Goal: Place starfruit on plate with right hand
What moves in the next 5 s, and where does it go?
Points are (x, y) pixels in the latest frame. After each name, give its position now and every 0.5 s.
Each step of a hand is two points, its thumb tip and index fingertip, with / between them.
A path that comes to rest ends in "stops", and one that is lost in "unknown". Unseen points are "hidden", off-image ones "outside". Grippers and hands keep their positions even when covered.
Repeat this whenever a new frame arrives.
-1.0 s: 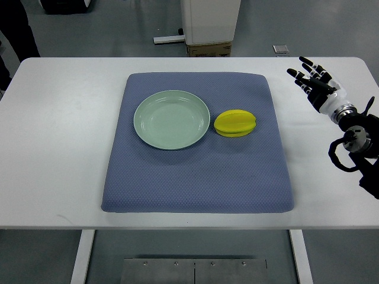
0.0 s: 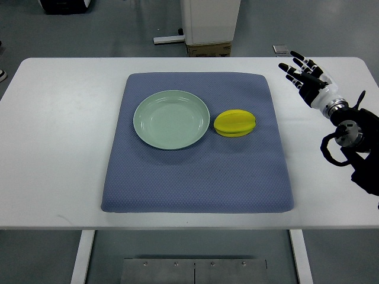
yellow starfruit: (235, 123) (235, 123) (235, 123) (235, 123) (235, 123) (234, 124) (234, 123) (235, 123) (236, 124) (230, 96) (187, 93)
right robot hand: (280, 65)/(291, 53) (273, 64)/(284, 50) (267, 63)/(277, 47) (257, 76)/(262, 55) (239, 110)/(235, 81) (231, 127)/(224, 96) (224, 133)/(214, 100) (224, 136)/(214, 106) (229, 135)/(221, 112) (223, 106)/(217, 82) (180, 105)/(173, 80)

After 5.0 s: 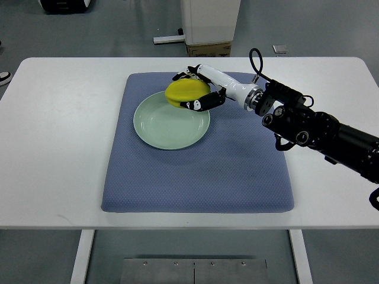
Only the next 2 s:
yellow starfruit: (187, 93) (180, 107) (173, 122) (180, 131) (181, 132)
right robot hand: (181, 105)/(173, 79) (174, 119)/(165, 95) (168, 134)/(157, 110) (178, 147)/(163, 117) (169, 122)/(158, 88)

